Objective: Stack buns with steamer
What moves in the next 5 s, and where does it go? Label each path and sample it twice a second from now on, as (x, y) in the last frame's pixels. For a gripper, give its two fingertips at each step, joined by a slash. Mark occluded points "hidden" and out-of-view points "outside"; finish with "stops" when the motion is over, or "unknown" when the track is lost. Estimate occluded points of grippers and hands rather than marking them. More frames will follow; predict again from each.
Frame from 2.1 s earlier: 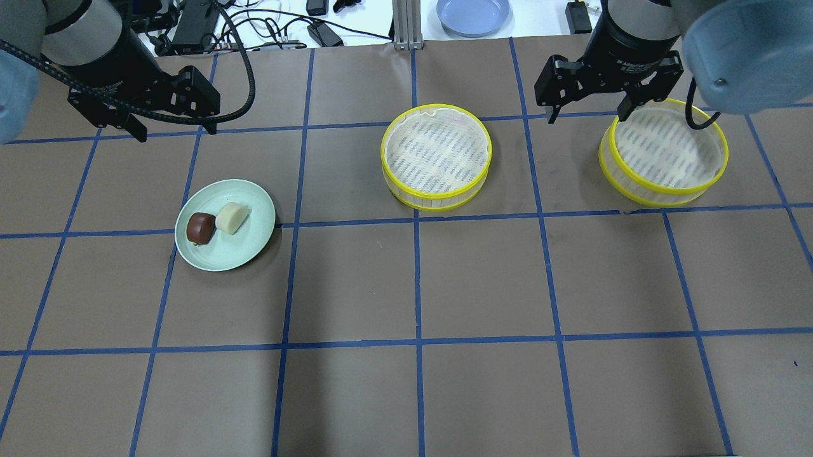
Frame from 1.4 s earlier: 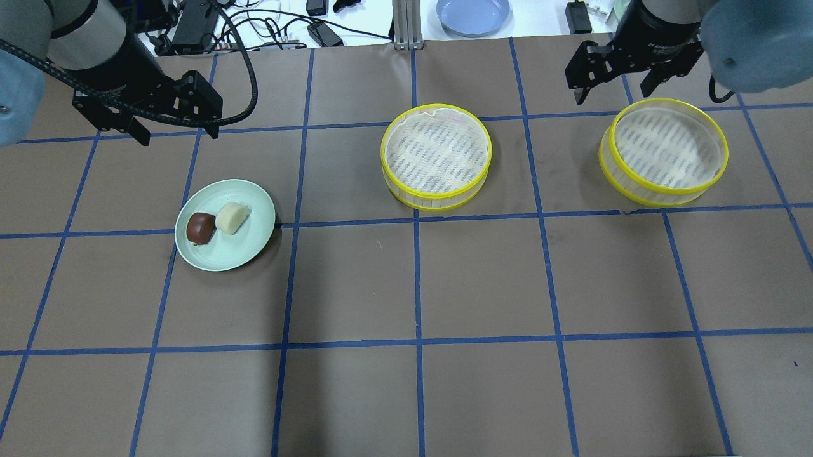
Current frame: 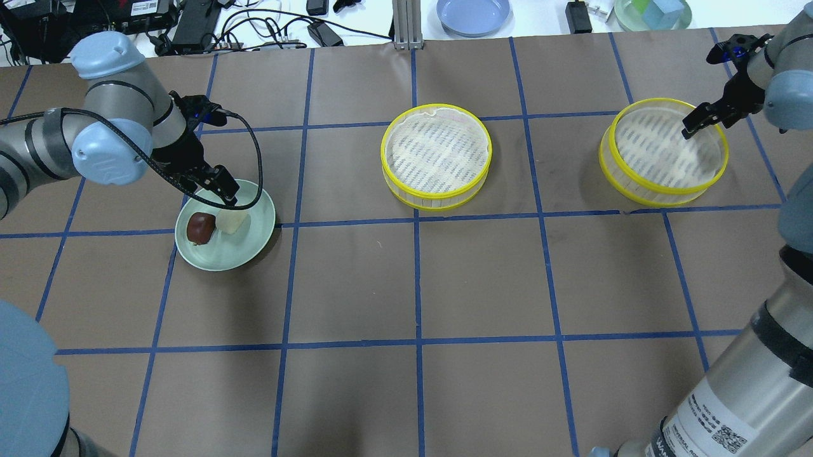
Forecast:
white bun: (231, 217) (231, 217) (234, 198) (286, 147) (352, 117) (402, 130) (415, 143) (442, 155) (459, 160) hidden hidden
yellow steamer tray with cloth liner: (663, 152) (663, 152) (659, 150) (652, 139) (639, 131) (610, 127) (581, 120) (561, 117) (511, 115) (445, 116) (436, 118)
robot's left gripper: (196, 192)/(233, 204) (212, 209)/(242, 220) (229, 203)/(235, 205) (261, 146)/(265, 146) (359, 106)/(362, 104) (404, 128)/(407, 126) (391, 139)/(420, 120) (387, 138)/(421, 111) (302, 123)/(342, 105) (185, 153)/(230, 149) (162, 201)/(204, 202)
robot's right gripper: (686, 134)/(724, 123) (688, 134)/(710, 127) (695, 132)/(700, 131) (695, 116)/(699, 115) (680, 112)/(684, 111) (656, 113)/(660, 112) (632, 110)/(636, 109) (618, 105)/(623, 105) (569, 111)/(574, 111) (501, 119)/(506, 119) (490, 127)/(495, 128)

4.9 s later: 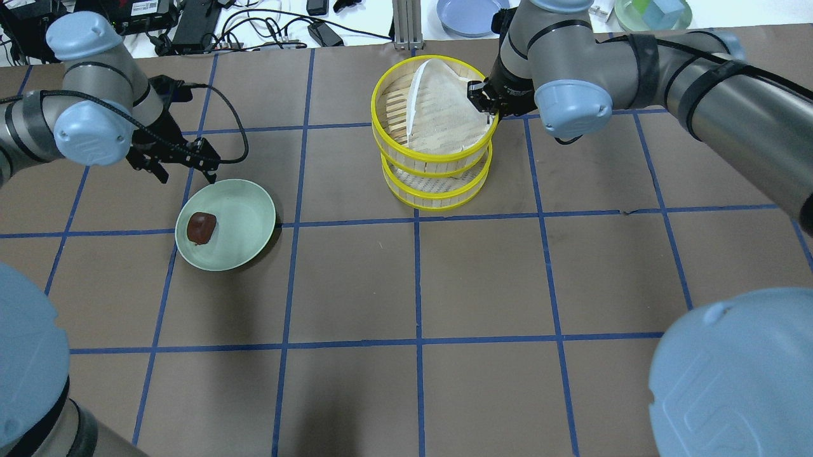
brown bun: (201, 228) (201, 228) (201, 228) (201, 228) (201, 228) (201, 228) (201, 228) (203, 228) (217, 197) (277, 142) (337, 115)
yellow steamer tray with cloth liner: (434, 114) (439, 129) (439, 133) (439, 135) (438, 137) stops
robot's left gripper: (164, 195)/(207, 195) (168, 205)/(209, 205) (191, 217)/(230, 216) (181, 224)/(222, 225) (181, 227)/(221, 229) (180, 224)/(220, 226) (190, 227)/(229, 227) (198, 224)/(230, 224) (216, 198)/(223, 198) (271, 133)/(278, 131) (354, 90)/(358, 87)
robot's right gripper: (489, 124)/(494, 125) (494, 133)/(498, 134) (494, 138)/(499, 139) (494, 140)/(499, 141) (493, 141)/(498, 142) (493, 146)/(498, 146) (488, 149)/(509, 151) (478, 128)/(524, 133) (505, 101)/(562, 97) (528, 89)/(589, 78) (524, 90)/(585, 80)

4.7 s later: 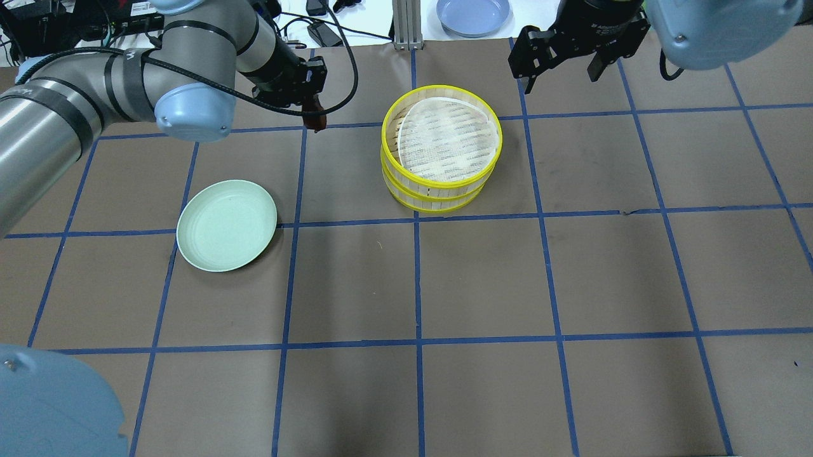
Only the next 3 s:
brown bun: (314, 114) (355, 115) (396, 115) (409, 122) stops
robot's left gripper: (310, 107)/(314, 105) (381, 91)/(385, 88) (402, 108)/(409, 102) (385, 111)/(415, 85) (327, 95)/(365, 67) (218, 110)/(268, 102) (162, 129)/(223, 128)

